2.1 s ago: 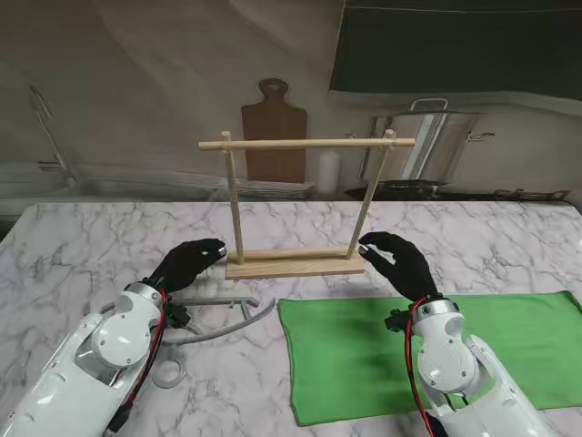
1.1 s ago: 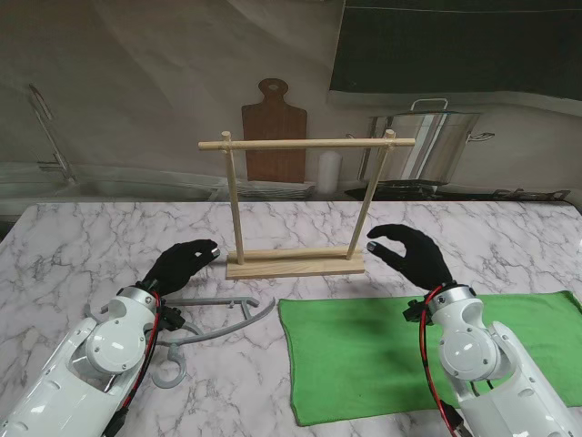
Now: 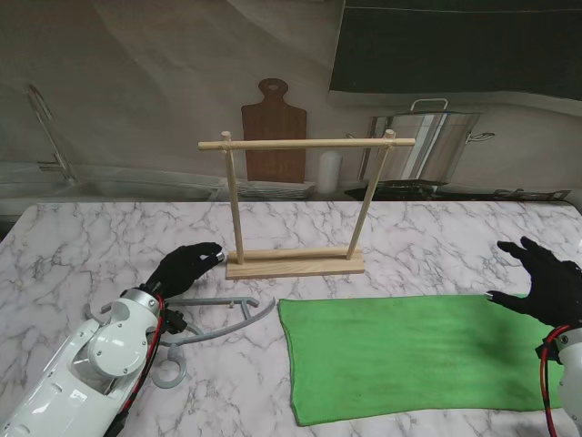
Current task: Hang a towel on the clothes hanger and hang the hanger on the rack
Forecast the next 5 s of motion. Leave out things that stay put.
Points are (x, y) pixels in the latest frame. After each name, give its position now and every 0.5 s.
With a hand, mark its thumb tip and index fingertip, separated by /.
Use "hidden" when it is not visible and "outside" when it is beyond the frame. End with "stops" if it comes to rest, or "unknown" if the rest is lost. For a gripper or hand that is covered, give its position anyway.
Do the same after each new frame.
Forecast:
green towel: (438, 355) (438, 355) (438, 355) (438, 355) (437, 355) (432, 355) (424, 354) (412, 352) (395, 350) (375, 349) (357, 353)
right hand: (487, 295)/(497, 244) (519, 311)/(535, 265) (544, 331)/(560, 287) (556, 343)/(561, 307) (547, 341)/(548, 326) (537, 335)/(537, 325) (528, 319)/(529, 309) (516, 298)/(517, 289) (470, 292)/(470, 282) (412, 296)/(412, 286) (357, 315)/(357, 305)

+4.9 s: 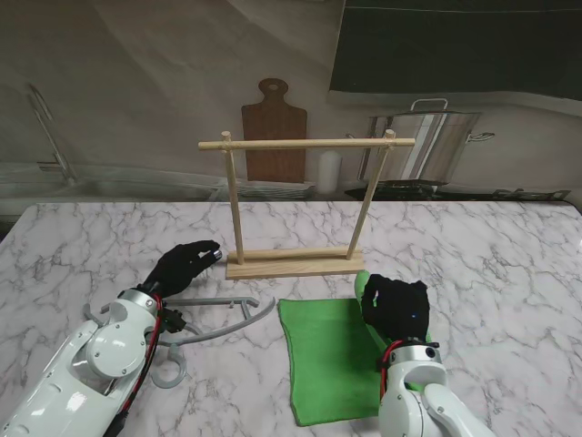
green towel: (357, 352) (357, 356) (357, 357) (357, 357) (357, 357) (357, 357) (357, 357) (357, 357) (357, 355) (359, 353) (368, 339)
right hand: (365, 312)/(365, 302) (318, 331)/(318, 322) (303, 334)/(308, 322) (336, 332)/(336, 291) (390, 337)/(384, 285) (414, 356)/(404, 302) (411, 364)/(398, 313) (410, 368)/(397, 321) (411, 346)/(399, 328) (406, 334)/(404, 323) (414, 300)/(415, 289)

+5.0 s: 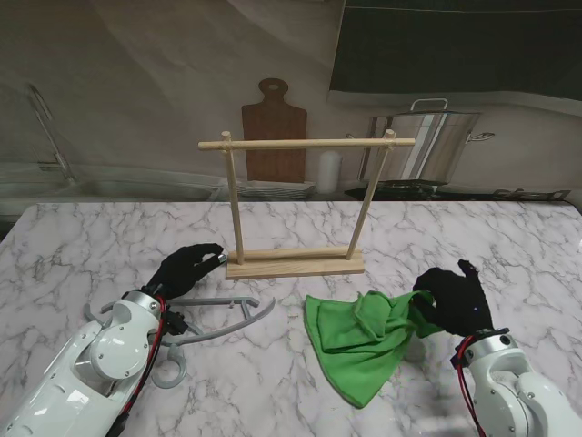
green towel: (368, 339) (411, 285) (407, 259) (395, 285) (398, 273) (393, 280) (400, 285) stops
left hand: (224, 258)/(223, 249) (226, 259)/(225, 250) (225, 260)/(224, 250) (216, 265)/(216, 246) (190, 269)/(189, 248) (172, 291)/(170, 267) (153, 315)/(151, 274) (147, 341)/(150, 290) (154, 348)/(157, 295) (151, 346)/(161, 294) (151, 340)/(160, 292)
right hand: (414, 300)/(415, 289) (429, 238)/(429, 225) (442, 206)/(442, 191) (424, 240)/(423, 226) (426, 222)/(426, 206) (421, 233)/(420, 218) (433, 238)/(432, 222) stops

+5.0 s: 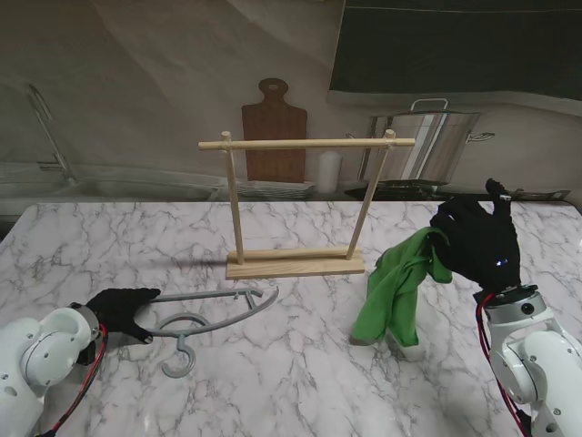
green towel: (398, 285) (399, 285) (400, 286) (400, 287) (400, 288) (400, 288) (400, 289) (402, 289) (406, 289) (411, 291) (402, 303)
grey plastic clothes hanger: (184, 320) (186, 319) (188, 317) (189, 314) (190, 310) (191, 310) (193, 310) (198, 309) (204, 305) (222, 303) (254, 304)
left hand: (151, 340)/(160, 292) (154, 337)/(159, 293) (156, 335)/(159, 293) (157, 332)/(160, 288) (157, 326)/(165, 287) (156, 327)/(166, 289) (154, 328)/(168, 291) (160, 322)/(168, 298) (170, 316)/(172, 303) (189, 308)/(187, 295) (223, 306)/(222, 292)
right hand: (432, 239)/(431, 222) (433, 239)/(432, 223) (434, 239)/(433, 224) (434, 239)/(434, 225) (435, 240)/(434, 226) (435, 241)/(434, 226) (435, 241)/(435, 227) (437, 241)/(438, 226) (441, 240)/(442, 226) (444, 243)/(445, 228) (437, 252)/(437, 236)

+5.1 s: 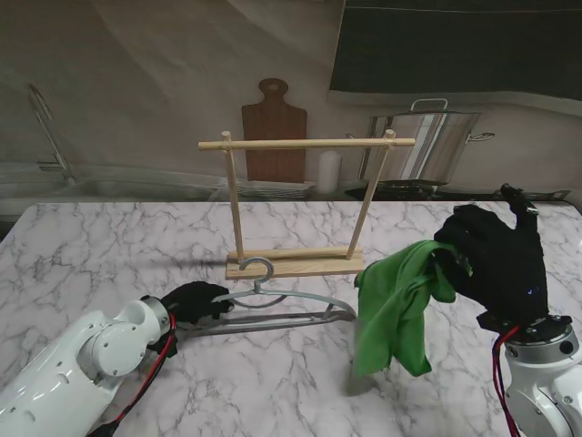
green towel: (400, 305) (388, 324) (388, 311) (398, 287) (403, 279) (400, 283) (398, 287) (395, 294) (393, 307) (395, 307) (398, 315)
grey plastic clothes hanger: (259, 304) (296, 300) (321, 298) (342, 306) (353, 309) (351, 299) (347, 295) (344, 288) (346, 286) (344, 283) (356, 297)
left hand: (229, 306)/(228, 292) (266, 297)/(264, 283) (290, 296)/(289, 282) (311, 303)/(309, 290) (322, 309)/(318, 295) (319, 304)/(314, 289) (315, 300)/(311, 284) (313, 294)/(308, 279) (316, 294)/(310, 280) (317, 292)/(308, 278) (328, 305)/(321, 291)
right hand: (436, 254)/(436, 238) (425, 267)/(424, 250) (424, 252)/(425, 237) (437, 223)/(441, 210) (444, 218)/(451, 205) (443, 240)/(449, 228) (449, 252)/(456, 243) (438, 278)/(445, 268) (427, 293)/(434, 282) (424, 295)/(433, 284) (406, 274)/(415, 265)

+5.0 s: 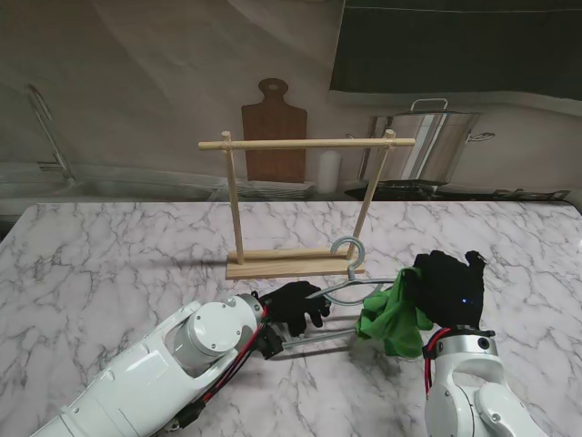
green towel: (398, 315) (396, 309) (388, 312) (381, 316) (380, 315) (367, 330) (371, 312) (373, 310) (369, 314) (367, 310) (370, 302)
grey plastic clothes hanger: (356, 297) (365, 306) (367, 315) (369, 323) (366, 324) (356, 314) (345, 292) (339, 283) (347, 283) (339, 268) (337, 255)
left hand: (328, 305)/(321, 291) (336, 314)/(328, 300) (338, 319)/(330, 305) (339, 325)/(330, 311) (335, 328)/(327, 314) (326, 320)/(319, 306) (316, 300)/(306, 287) (313, 293)/(303, 280) (319, 293)/(309, 279) (312, 278)/(302, 265) (310, 266)/(300, 253)
right hand: (406, 274)/(415, 265) (395, 257)/(403, 248) (382, 254)/(388, 244) (374, 252)/(377, 240) (393, 252)/(394, 239) (391, 278)/(393, 266) (412, 274)/(416, 264) (414, 282)/(417, 269) (396, 281)/(400, 268) (399, 295)/(404, 281) (388, 315)/(392, 301)

